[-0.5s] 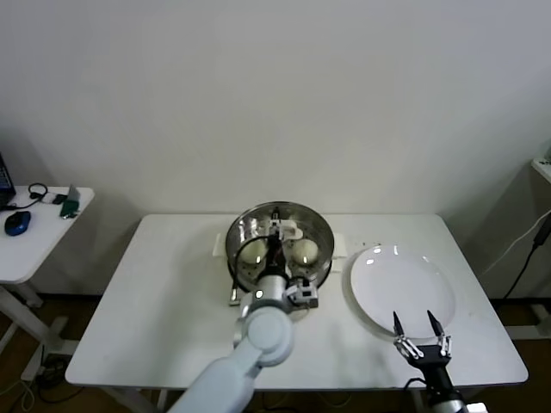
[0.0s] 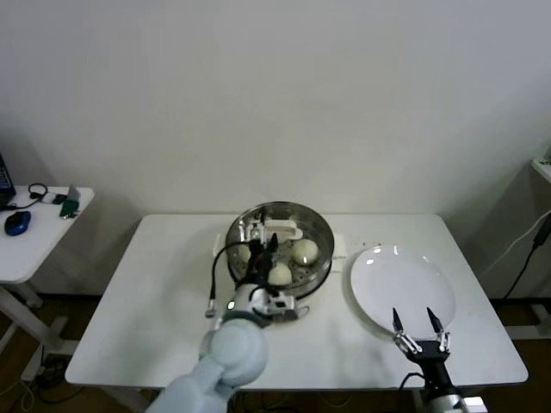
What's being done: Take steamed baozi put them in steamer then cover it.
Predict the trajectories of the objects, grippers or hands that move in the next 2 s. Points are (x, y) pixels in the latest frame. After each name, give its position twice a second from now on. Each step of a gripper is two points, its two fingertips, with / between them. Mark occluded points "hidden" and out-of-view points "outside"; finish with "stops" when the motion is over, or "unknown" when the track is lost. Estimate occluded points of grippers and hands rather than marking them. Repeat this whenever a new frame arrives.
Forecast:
robot's left gripper: (263, 210)/(273, 236) (184, 210)/(219, 228) (128, 261)/(168, 265) (135, 294)/(172, 294) (142, 303)/(179, 302)

